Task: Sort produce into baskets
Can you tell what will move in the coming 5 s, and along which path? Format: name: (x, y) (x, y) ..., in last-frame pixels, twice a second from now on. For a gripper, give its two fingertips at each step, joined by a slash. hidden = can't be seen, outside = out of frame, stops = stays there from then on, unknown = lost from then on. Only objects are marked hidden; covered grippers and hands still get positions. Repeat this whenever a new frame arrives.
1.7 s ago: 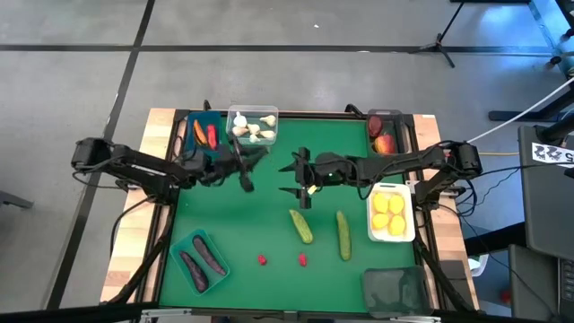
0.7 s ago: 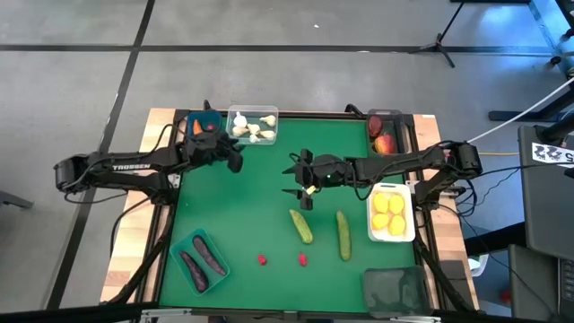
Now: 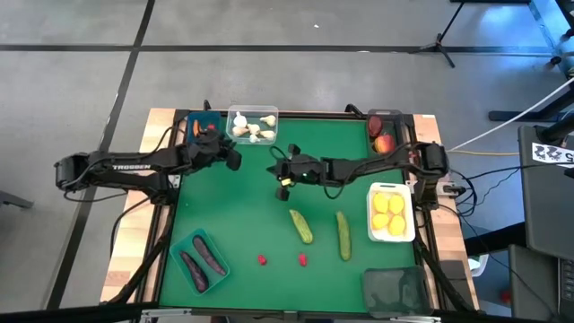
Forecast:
robot's left gripper: (233, 142)/(236, 144) (236, 153)/(236, 153) (235, 152)/(235, 152) (229, 148)/(229, 148) (226, 142)/(226, 142) (225, 143)/(225, 143) (227, 150)/(227, 150) (240, 177)/(240, 177) (250, 182)/(251, 183) (242, 186)/(247, 198) (241, 181)/(248, 192)
robot's right gripper: (268, 170)/(268, 170) (267, 171)/(267, 171) (266, 174)/(266, 174) (265, 174)/(265, 174) (265, 172)/(265, 172) (265, 174)/(265, 174) (265, 174)/(265, 174) (265, 176)/(265, 176) (280, 185)/(280, 185) (311, 167)/(311, 167) (314, 167)/(314, 167)

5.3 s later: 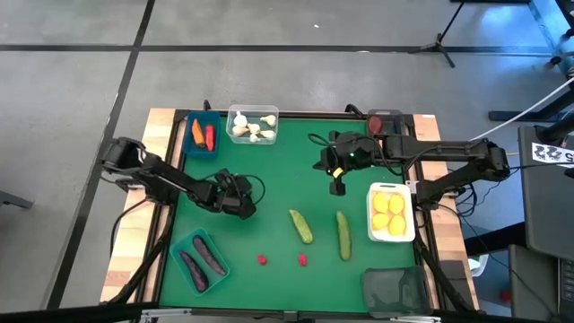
robot's left gripper: (244, 182)/(252, 192) (246, 184)/(252, 192) (251, 187)/(254, 191) (221, 151)/(225, 154) (197, 132)/(204, 133) (205, 127)/(216, 130) (251, 188)/(251, 199) (264, 235)/(258, 248) (267, 250)/(260, 261) (265, 254)/(258, 265) (265, 254)/(258, 265)
robot's right gripper: (314, 167)/(314, 167) (314, 167)/(314, 167) (314, 167)/(314, 167) (314, 167)/(314, 167) (314, 167)/(314, 167) (315, 171)/(315, 171) (316, 182)/(316, 182) stops

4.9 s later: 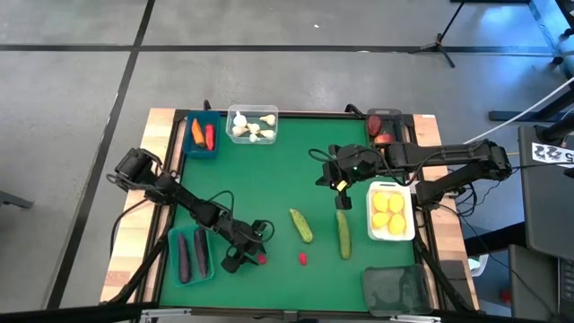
small red radish: (262, 259) (262, 259) (263, 258) (269, 242) (266, 200) (249, 155) hidden hidden hidden hidden hidden
robot's left gripper: (265, 254)/(258, 265) (264, 256)/(257, 265) (264, 256)/(260, 261) (271, 243)/(269, 247) (268, 197)/(268, 203) (243, 148)/(246, 151) (213, 129)/(218, 131) (204, 124)/(209, 125) (200, 124)/(205, 124) (200, 128)/(206, 129) (215, 134)/(222, 138)

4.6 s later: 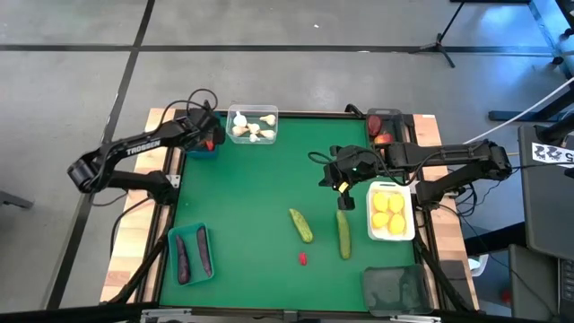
small red radish: (302, 259) (302, 259) (302, 259) (302, 259) (302, 259) (302, 259) (301, 258) (300, 255) (300, 254) (301, 249) (298, 213)
robot's left gripper: (199, 129)/(207, 130) (224, 139)/(231, 143) (267, 179)/(266, 189) (286, 209)/(282, 218) (297, 235)/(290, 243) (306, 254)/(298, 261) (306, 260)/(299, 267) (307, 254)/(300, 262) (306, 254)/(300, 260) (305, 254)/(302, 258) (306, 215)/(305, 220)
robot's right gripper: (320, 185)/(320, 185) (320, 185)/(320, 185) (319, 183)/(319, 182) (343, 167)/(343, 167) (366, 165)/(366, 164) (362, 174)/(362, 174) stops

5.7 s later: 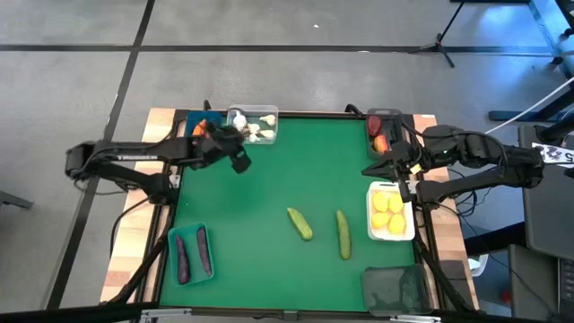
robot's left gripper: (243, 137)/(246, 140) (206, 127)/(210, 128) (199, 129)/(208, 131) (246, 150)/(248, 161) (266, 182)/(263, 197) (289, 205)/(282, 218) (300, 209)/(292, 221) (300, 211)/(292, 222) (299, 213)/(291, 224) (298, 218)/(290, 229) (298, 220)/(293, 227)

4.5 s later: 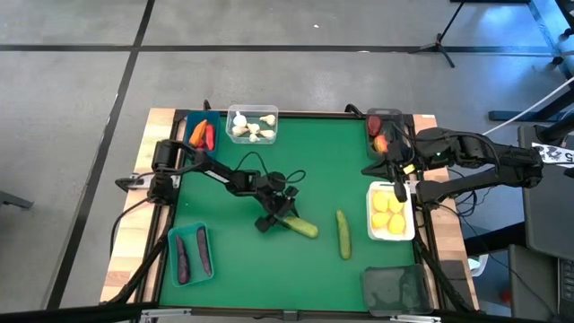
short light green cucumber: (300, 226) (305, 224) (310, 216) (313, 185) (301, 172) (300, 165) (303, 157) (303, 155) (303, 155) (307, 156) (335, 181)
robot's left gripper: (298, 218)/(290, 229) (298, 220)/(293, 227) (305, 213)/(301, 220) (306, 182)/(301, 191) (290, 165)/(286, 176) (292, 161)/(288, 172) (293, 153)/(291, 164) (294, 151)/(292, 163) (294, 150)/(291, 162) (296, 157)/(292, 171) (290, 168)/(286, 183)
robot's right gripper: (362, 173)/(362, 173) (362, 171)/(362, 171) (360, 171)/(360, 171) (347, 150)/(347, 150) (331, 152)/(331, 151) (318, 165)/(324, 137) (308, 171)/(309, 142) (299, 171)/(300, 143) (299, 160)/(300, 149) (303, 160)/(304, 148) (327, 182)/(328, 171)

